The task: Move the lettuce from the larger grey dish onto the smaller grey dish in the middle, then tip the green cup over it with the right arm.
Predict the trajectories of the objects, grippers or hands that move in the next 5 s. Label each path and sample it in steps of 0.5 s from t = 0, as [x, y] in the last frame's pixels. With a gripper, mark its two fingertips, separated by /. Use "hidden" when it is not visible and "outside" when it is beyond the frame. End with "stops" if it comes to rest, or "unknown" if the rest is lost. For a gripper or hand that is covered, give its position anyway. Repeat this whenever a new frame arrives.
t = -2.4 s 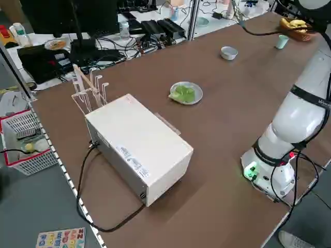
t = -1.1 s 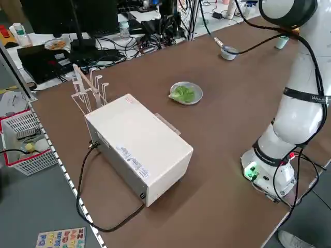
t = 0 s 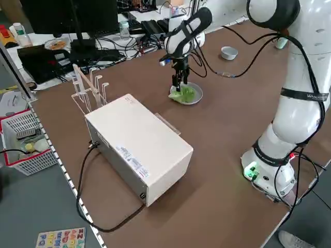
green lettuce leaf: [183, 94] [183, 94] [182, 93] [192, 74] [207, 57] [220, 49] [230, 43] [229, 46] [228, 49] stops
left gripper: [176, 89]/[185, 87] [177, 95]/[182, 93] [178, 92]/[181, 91] [189, 72]/[192, 70] [205, 54]/[207, 53] [219, 47]/[221, 46] [229, 41]/[232, 41] [228, 44]/[231, 43] [228, 47]/[230, 46] [229, 43]/[232, 42] [227, 38]/[230, 36]
right gripper: outside outside outside outside outside outside outside outside [291, 38]/[283, 32] [287, 41]/[280, 36] [284, 44]/[277, 39]

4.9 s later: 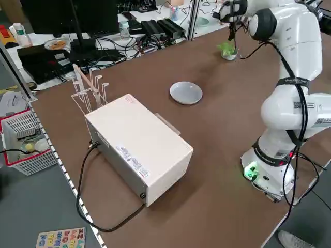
green cup: hidden [278, 40] [273, 33] [266, 30] [259, 29] [254, 30] [248, 32] [245, 33] [244, 36] [242, 39] [241, 40]
left gripper: [230, 40]/[233, 38] [214, 30]/[218, 27] [189, 27]/[194, 25] [174, 24]/[180, 22] [165, 22]/[171, 20] outside outside outside outside outside outside
right gripper: [284, 44]/[278, 39] [281, 43]/[275, 38] [275, 36]/[269, 30] [267, 33]/[263, 27] [260, 32]/[257, 26] [255, 33]/[251, 27] [249, 34]/[246, 28] [247, 36]/[244, 30] [245, 38]/[243, 32] [243, 40]/[242, 35] [242, 42]/[241, 36]

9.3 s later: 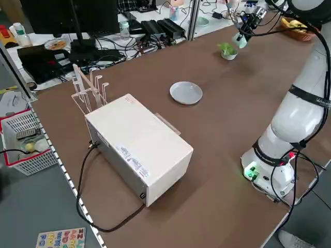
green cup: [239, 40] [240, 40] [240, 40] [240, 39] [240, 38] [243, 38] [247, 37] [258, 35] [275, 31] [279, 35] [282, 40]
right gripper: [238, 40]/[243, 38] [238, 39]/[243, 38] [238, 39]/[244, 38] [237, 38]/[244, 38] [236, 37]/[245, 38] [241, 38]/[246, 36] [247, 38]/[247, 34] [260, 37]/[257, 31] [278, 34]/[272, 27] [282, 39]/[276, 32] [285, 43]/[279, 36]

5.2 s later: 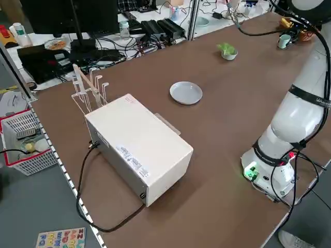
right gripper: [287, 45]/[281, 38] [289, 43]/[281, 35] [291, 41]/[281, 33] [291, 37]/[280, 29] [288, 28]/[278, 22] outside outside outside outside outside outside

